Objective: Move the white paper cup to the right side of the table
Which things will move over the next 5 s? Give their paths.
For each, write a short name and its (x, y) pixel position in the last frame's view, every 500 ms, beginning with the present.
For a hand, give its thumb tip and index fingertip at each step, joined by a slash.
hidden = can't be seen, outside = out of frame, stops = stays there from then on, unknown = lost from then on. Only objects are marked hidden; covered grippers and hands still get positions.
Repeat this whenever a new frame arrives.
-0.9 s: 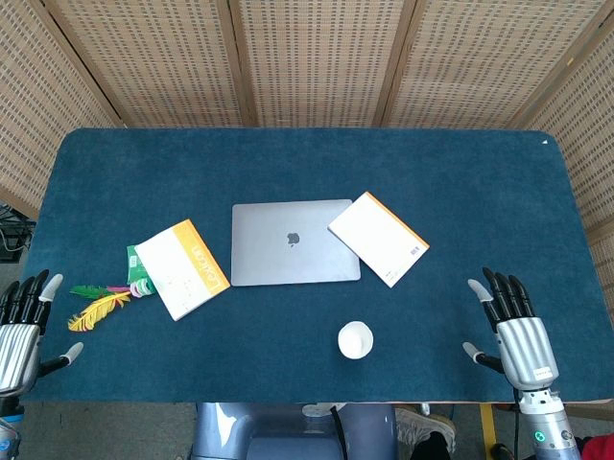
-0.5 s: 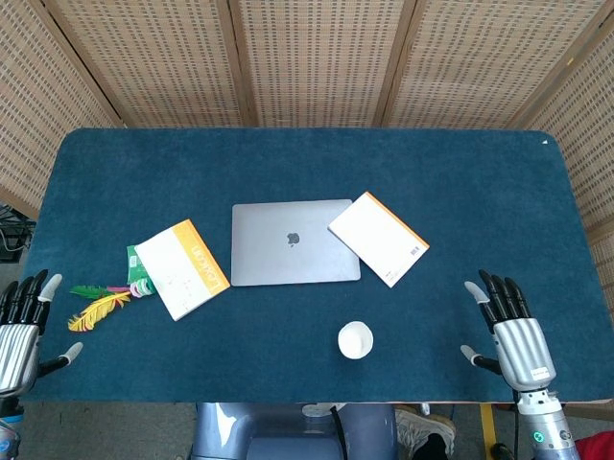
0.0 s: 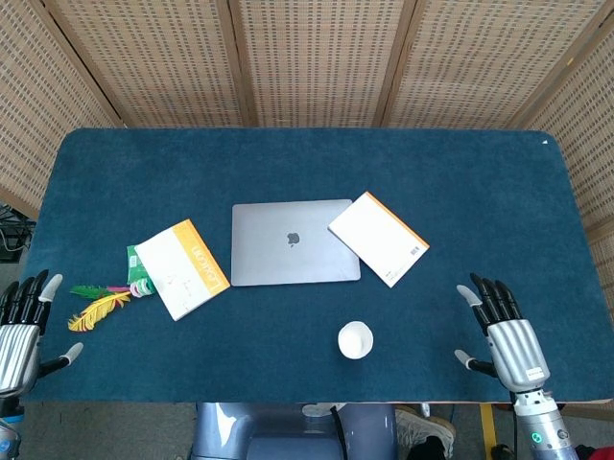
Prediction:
white paper cup: (355, 340) (355, 340) (355, 340) (355, 340) (355, 340) (355, 340) (356, 340) (354, 339) (366, 301) (389, 281) (409, 280)
left robot hand: (81, 345)/(60, 276) (81, 345)/(62, 276) (84, 345)/(65, 276) (85, 346)/(67, 277) (86, 346)/(68, 277) (87, 346)/(71, 277) (89, 347)/(73, 278) (90, 347)/(74, 278) (93, 348)/(78, 279) (95, 348)/(82, 280) (97, 349)/(84, 281)
right robot hand: (457, 352)/(459, 287) (429, 363)/(419, 307) (401, 370)/(384, 320) (381, 370)/(363, 321) (367, 368)/(347, 317) (362, 365)/(342, 316) (363, 360)/(348, 318) (361, 356)/(350, 318) (368, 319)/(368, 281) (389, 297)/(394, 262) (408, 294)/(414, 262)

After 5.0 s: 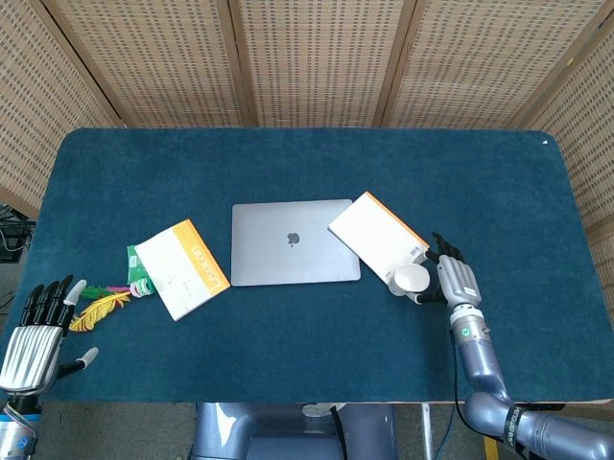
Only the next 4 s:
white paper cup: (409, 280) (431, 280) (442, 283) (441, 284) hidden hidden (427, 278) (426, 274) (441, 276)
right robot hand: (408, 294)/(414, 262) (436, 296)/(443, 259) (442, 299)/(451, 250) (429, 300)/(432, 258) (428, 299)/(427, 261) (425, 298)/(425, 261) (416, 293)/(418, 260) (425, 287)/(426, 253) (439, 287)/(443, 255)

